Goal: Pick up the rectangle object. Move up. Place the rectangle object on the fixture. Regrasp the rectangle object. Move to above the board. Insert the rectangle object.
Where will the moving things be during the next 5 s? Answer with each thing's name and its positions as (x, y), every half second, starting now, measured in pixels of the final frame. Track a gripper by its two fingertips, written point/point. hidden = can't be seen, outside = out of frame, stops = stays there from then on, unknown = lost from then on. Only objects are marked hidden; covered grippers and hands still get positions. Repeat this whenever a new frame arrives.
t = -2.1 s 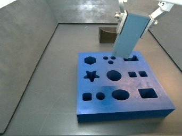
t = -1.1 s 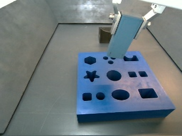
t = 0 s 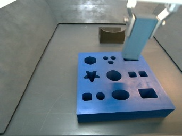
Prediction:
light blue rectangular block: (139, 37) (148, 43) (147, 45) (145, 40) (140, 33) (133, 31) (125, 33) (117, 34) (99, 36) (83, 37) (69, 37)
gripper: (147, 38)/(130, 36) (155, 44)/(139, 43) (154, 45)/(138, 45) (153, 40)/(137, 41) (150, 32)/(133, 34) (142, 31)/(125, 32) (137, 32)/(120, 31) (128, 35)/(112, 33) (106, 39)/(90, 36) (94, 39)/(79, 36) (78, 39)/(63, 36)

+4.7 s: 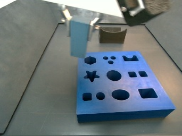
light blue rectangular block: (80, 37) (62, 37) (59, 36) (70, 39) (83, 41) (92, 40) (100, 39) (104, 35) (104, 31) (107, 32) (112, 32)
gripper: (89, 39)/(74, 36) (70, 40)/(55, 37) (68, 39)/(53, 36) (79, 42)/(64, 39) (92, 44)/(76, 41) (107, 45)/(90, 43) (112, 48)/(95, 46) (112, 30)/(95, 27) (115, 34)/(96, 30) (117, 35)/(98, 31) (120, 34)/(101, 30)

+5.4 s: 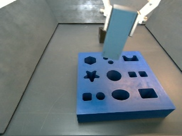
light blue rectangular block: (119, 32) (132, 40) (138, 42) (149, 49) (160, 51) (174, 50) (180, 48) (181, 50) (181, 58) (176, 65) (169, 70)
gripper: (128, 35)/(110, 32) (140, 42)/(125, 39) (146, 45)/(128, 42) (157, 50)/(137, 47) (170, 53)/(148, 51) outside/(163, 50) outside/(170, 46) outside/(178, 40) outside/(172, 61) outside/(170, 66) (180, 68)/(163, 71)

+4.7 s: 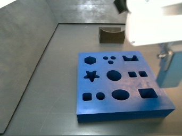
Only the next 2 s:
light blue rectangular block: (173, 66) (167, 72) (155, 76) (158, 79) (146, 80)
blue board with shaped holes: (121, 85) (121, 85) (121, 85) (121, 85) (115, 83)
gripper: outside/(166, 68) (175, 70)/(158, 73) (162, 75)/(146, 78) (165, 78)/(149, 81) (152, 82)/(138, 84)

